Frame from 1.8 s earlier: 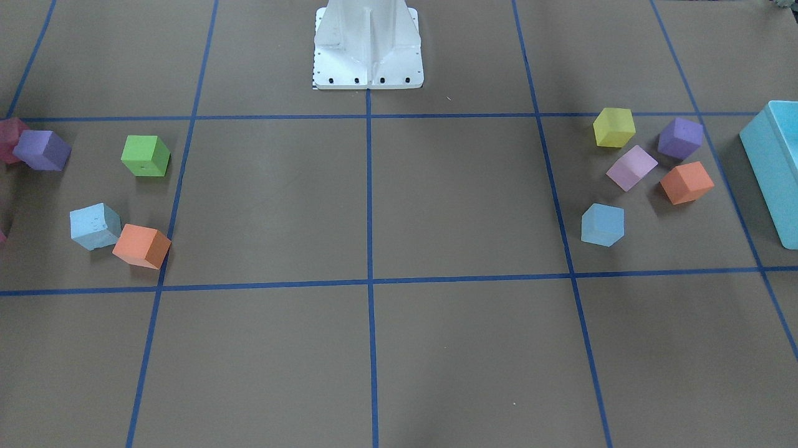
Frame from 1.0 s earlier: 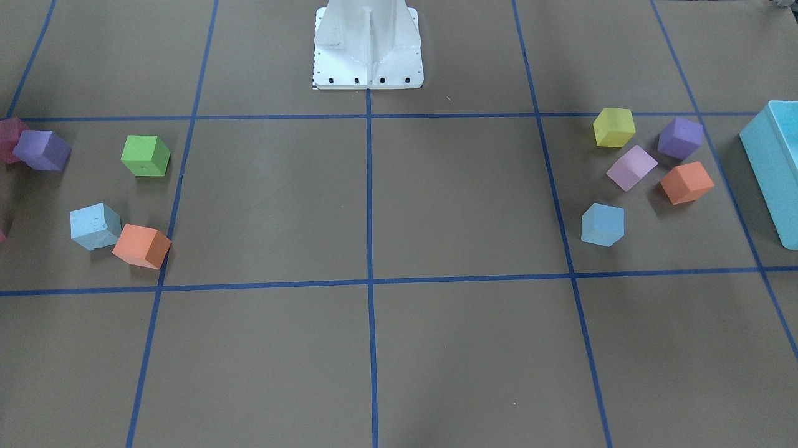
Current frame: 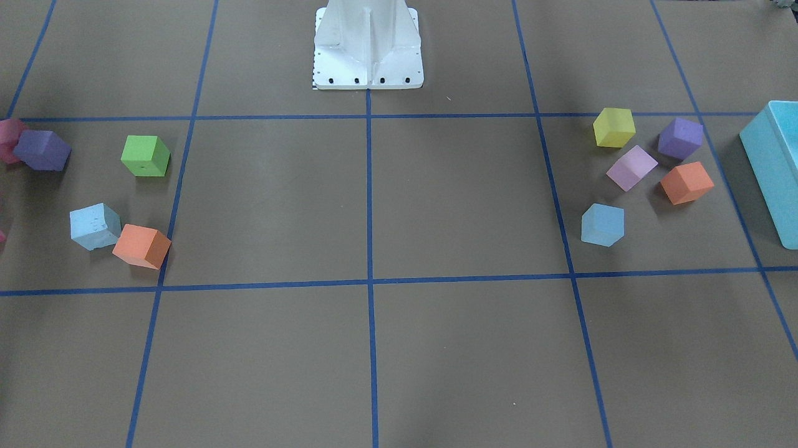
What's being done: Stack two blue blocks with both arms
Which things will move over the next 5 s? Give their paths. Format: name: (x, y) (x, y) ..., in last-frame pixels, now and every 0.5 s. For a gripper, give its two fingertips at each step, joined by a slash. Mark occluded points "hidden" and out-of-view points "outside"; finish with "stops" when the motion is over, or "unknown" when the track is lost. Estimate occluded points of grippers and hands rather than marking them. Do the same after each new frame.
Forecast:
light blue block: (95, 227) (95, 227) (95, 227) (95, 227) (95, 227) (96, 227) (97, 226) (101, 223) (114, 209) (152, 196) (234, 200)
robot's left gripper: outside outside outside outside outside outside outside outside outside (770, 208)/(724, 207) (672, 226)/(626, 223)
robot's right gripper: outside (68, 224)/(16, 235) (118, 229)/(68, 240) (112, 221)/(64, 236) (116, 216)/(69, 232) (119, 218)/(72, 234) (119, 221)/(83, 233) (121, 220)/(92, 230) (126, 205)/(94, 215) (168, 187)/(133, 195) (251, 187)/(217, 192)

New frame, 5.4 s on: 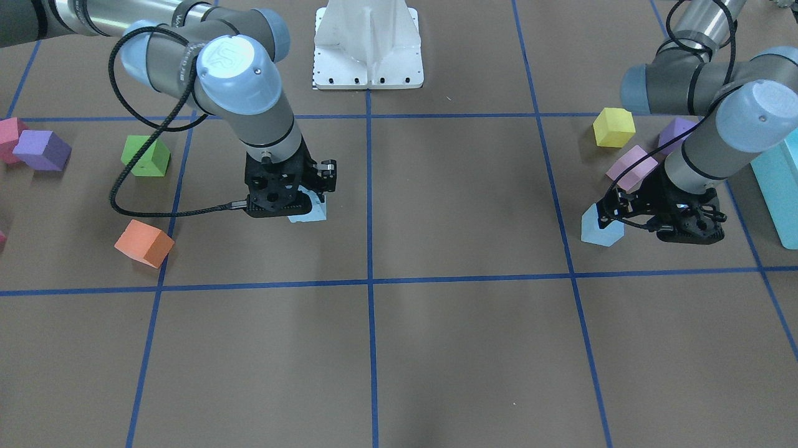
light blue block: (307, 203) (335, 196) (345, 197) (352, 198) (360, 200) (365, 202) stops
light blue block: (602, 224) (602, 224) (602, 224) (602, 224) (602, 224) (602, 224) (602, 224) (589, 225) (576, 225) (520, 212) (455, 196)
robot's left gripper: (647, 228)/(602, 224) (636, 234)/(592, 228) (630, 228)/(588, 221) (623, 226)/(582, 219) (622, 227)/(582, 220) (622, 227)/(582, 220) (621, 228)/(582, 220) (615, 231)/(582, 225) (591, 231)/(566, 226) (533, 207)/(505, 205) (451, 180)/(424, 181)
robot's right gripper: (318, 199)/(288, 201) (351, 196)/(323, 197) (361, 193)/(335, 194) (363, 200)/(337, 200) (371, 199)/(345, 200) (379, 203)/(353, 203) (385, 206)/(351, 206) (386, 205)/(341, 205) (322, 204)/(272, 205) (184, 231)/(127, 237) (31, 265)/outside

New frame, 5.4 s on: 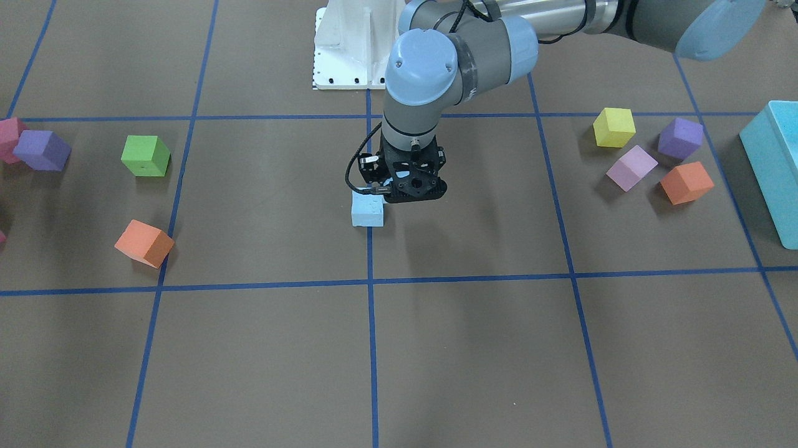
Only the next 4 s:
light blue block: (399, 182) (387, 184) (375, 186) (367, 188) stops
robot's left gripper: (411, 183)/(384, 186) (392, 193)/(364, 195) (384, 193)/(357, 195) (383, 191)/(355, 193) (394, 191)/(348, 193) (525, 203)/(471, 197) (747, 196)/(688, 184) outside outside

